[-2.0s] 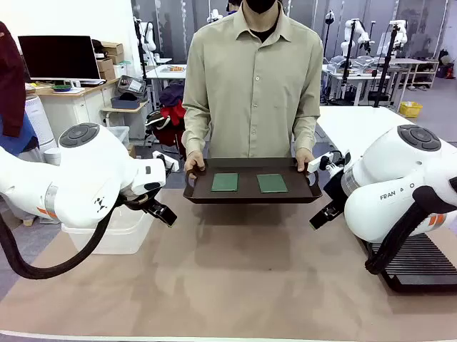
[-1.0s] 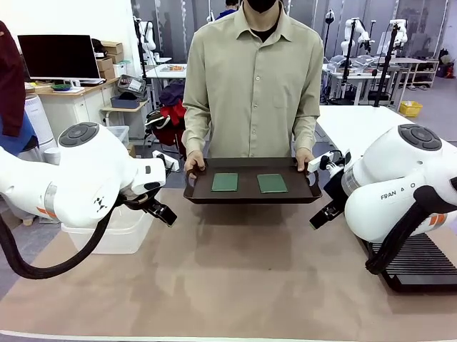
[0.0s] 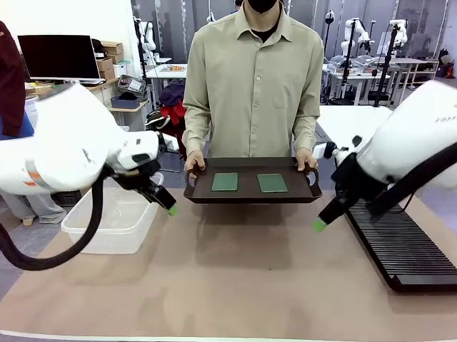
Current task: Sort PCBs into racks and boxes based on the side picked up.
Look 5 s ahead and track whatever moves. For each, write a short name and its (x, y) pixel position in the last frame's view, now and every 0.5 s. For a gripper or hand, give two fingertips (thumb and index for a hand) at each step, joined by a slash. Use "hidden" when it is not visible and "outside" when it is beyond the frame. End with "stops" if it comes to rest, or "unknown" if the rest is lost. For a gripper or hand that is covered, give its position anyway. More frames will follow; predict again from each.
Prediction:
green circuit board: (225, 182) (225, 182) (225, 182) (226, 182) (225, 182) (225, 182) (224, 182) (223, 178) (220, 172) (206, 154) (189, 133)
green circuit board: (272, 183) (272, 182) (272, 183) (273, 184) (273, 184) (272, 184) (272, 184) (271, 179) (269, 172) (266, 165) (263, 157)
dark brown tray: (252, 180) (252, 180) (252, 180) (253, 181) (253, 181) (252, 181) (252, 181) (251, 177) (250, 172) (248, 165) (245, 157)
hand on the left: (203, 169)/(193, 178) (203, 168)/(193, 177) (203, 169)/(193, 178) (203, 169)/(193, 178) (203, 170)/(193, 178) (203, 170)/(193, 178) (202, 170)/(192, 178) (214, 167)/(195, 175) (228, 164)/(198, 172) (217, 147)/(189, 153) (200, 125)/(177, 131)
hand on the right: (301, 170)/(309, 175) (301, 170)/(309, 175) (301, 170)/(309, 176) (301, 170)/(310, 176) (301, 170)/(310, 176) (301, 170)/(309, 176) (301, 170)/(309, 177) (298, 165)/(308, 171) (295, 157)/(306, 163) (291, 151)/(302, 157) (286, 145)/(297, 151)
robot's left gripper: (174, 215)/(155, 201) (161, 165)/(148, 152) (144, 144)/(134, 129) (139, 141)/(131, 126) (138, 141)/(130, 126) (132, 135)/(123, 121) stops
robot's right gripper: (332, 218)/(315, 230) (355, 168)/(343, 179) (382, 128)/(373, 141) (393, 117)/(383, 129) (400, 117)/(395, 128) (404, 118)/(405, 128) stops

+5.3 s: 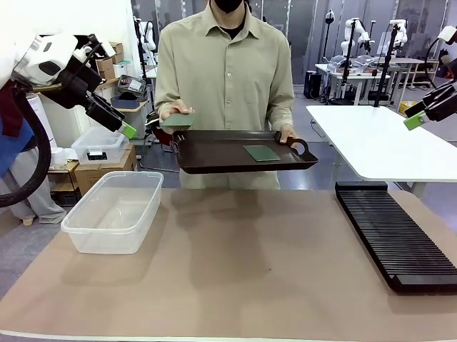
green circuit board: (179, 120) (183, 126) (187, 132) (189, 136) (188, 136) (188, 134) (186, 133) (185, 132) (183, 131) stops
green circuit board: (261, 153) (265, 157) (270, 160) (273, 165) (276, 170) (274, 171) (273, 170) (274, 169) (275, 168) stops
dark brown tray: (243, 152) (246, 154) (250, 157) (253, 161) (256, 166) (254, 169) (254, 168) (254, 167) (255, 166) stops
hand on the left: (189, 112)/(170, 118) (191, 117)/(173, 123) (194, 123)/(175, 127) (195, 126)/(177, 130) (194, 126)/(175, 129) (193, 125)/(174, 128) (191, 124)/(173, 128) (190, 123)/(172, 126) (190, 121)/(172, 125) stops
hand on the right: (283, 141)/(293, 148) (289, 145)/(300, 152) (295, 149)/(306, 156) (300, 154)/(311, 160) (302, 158)/(314, 164) (300, 158)/(312, 165) (300, 158)/(311, 164) (300, 157)/(312, 163) stops
robot's left gripper: (133, 135)/(123, 120) (133, 135)/(123, 120) (133, 135)/(123, 120) (134, 134)/(118, 136) (145, 128)/(130, 139) (158, 127)/(143, 146) (180, 114)/(172, 140) (183, 121)/(180, 140) (181, 129)/(180, 136) (180, 132)/(179, 134) (180, 131)/(180, 132)

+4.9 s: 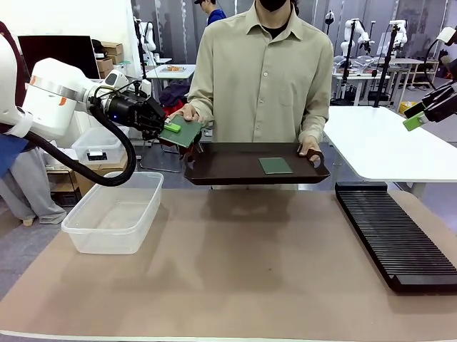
green circuit board: (181, 131) (181, 131) (181, 130) (181, 130) (181, 130) (171, 137) (146, 158) (127, 184) (135, 196) (137, 200) (136, 206)
hand on the left: (188, 119)/(171, 123) (189, 119)/(171, 123) (190, 118)/(172, 122) (191, 133)/(177, 140) (190, 160)/(184, 167) (196, 160)/(190, 167) (204, 161)/(198, 168) stops
hand on the right: (302, 155)/(313, 160) (301, 153)/(313, 160) (300, 154)/(312, 160) (297, 153)/(308, 159) (294, 152)/(305, 157) (301, 155)/(312, 160) (308, 160)/(319, 164) stops
robot's left gripper: (180, 132)/(179, 132) (180, 131)/(180, 132) (180, 131)/(180, 132) (180, 131)/(180, 132) (180, 131)/(180, 132) (178, 134)/(178, 135) (142, 157)/(142, 157) (124, 185)/(124, 185) (134, 197)/(133, 197) (137, 198)/(136, 199) (138, 208)/(137, 209)

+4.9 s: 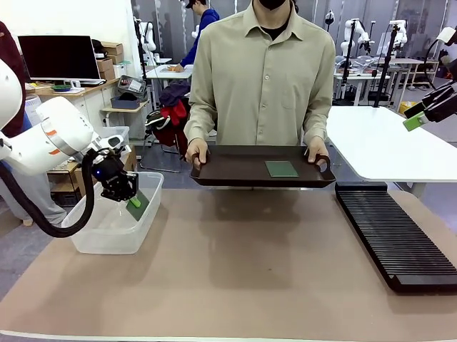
green circuit board: (137, 204) (134, 214) (131, 225) stops
hand on the left: (204, 162)/(197, 167) (204, 161)/(197, 167) (204, 160)/(197, 166) (203, 160)/(197, 166) (202, 160)/(196, 166) (202, 160)/(195, 166) (201, 160)/(195, 166) (201, 160)/(194, 166) (200, 160)/(194, 166) (216, 155)/(204, 163) (264, 148)/(241, 161)
robot's left gripper: (138, 206)/(137, 206) (138, 212)/(128, 216) (135, 200)/(113, 206) (131, 194)/(107, 198) (131, 195)/(107, 199) (129, 193)/(106, 197) (108, 160)/(97, 160) (113, 127)/(109, 120) (126, 119)/(122, 109) stops

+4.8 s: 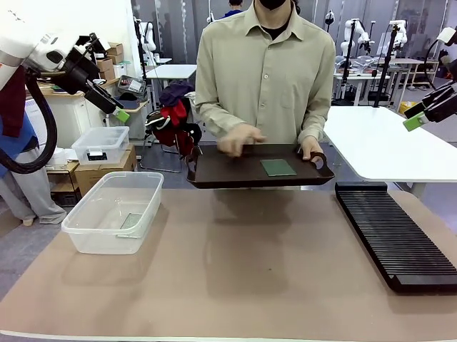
green circuit board: (278, 167) (269, 171) (244, 137) (215, 128) (186, 119) (182, 118) (185, 119) stops
hand on the left: (264, 139)/(237, 155) (264, 161)/(247, 170) (235, 130)/(230, 135) (210, 121)/(203, 128) (184, 112)/(175, 120) (181, 110)/(172, 118) (184, 111)/(175, 117) stops
robot's left gripper: (126, 119)/(122, 109) (126, 119)/(122, 109) (126, 119)/(122, 109) (126, 119)/(122, 109) (126, 119)/(122, 109) (128, 118)/(123, 110) (142, 111)/(133, 123) (153, 109)/(145, 131) (160, 107)/(152, 133) (174, 96)/(170, 127) (180, 97)/(178, 127)

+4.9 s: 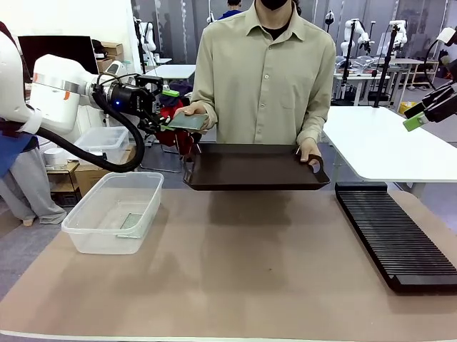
green circuit board: (188, 121) (185, 121) (183, 118) (180, 117) (179, 117) (179, 117) (179, 117) (179, 116) (179, 116) (168, 123) (150, 135)
dark brown tray: (256, 167) (256, 167) (255, 167) (254, 167) (254, 167) (252, 167) (251, 167) (244, 163) (240, 167) (251, 168) (258, 168)
hand on the left: (186, 113)/(176, 118) (184, 113)/(175, 118) (183, 107)/(176, 114) (181, 105)/(176, 112) (180, 105)/(175, 113) (180, 105)/(175, 113) (179, 105)/(175, 113) (186, 157)/(181, 165) (179, 166)/(175, 173) (190, 164)/(186, 171) (199, 163)/(194, 170)
hand on the right: (303, 160)/(313, 164) (303, 161)/(313, 164) (303, 160)/(313, 164) (303, 160)/(313, 164) (303, 160)/(312, 164) (303, 160)/(312, 163) (302, 160)/(311, 163) (295, 156)/(305, 159) (287, 157)/(297, 159) (300, 160)/(310, 163) (308, 161)/(317, 165)
robot's left gripper: (179, 97)/(177, 127) (184, 110)/(184, 115) (184, 108)/(184, 117) (182, 115)/(182, 116) (181, 116)/(181, 117) (182, 116)/(182, 117) (182, 116)/(182, 117) (182, 116)/(182, 117) (182, 116)/(182, 117) (181, 117)/(181, 118) (150, 132)/(149, 133)

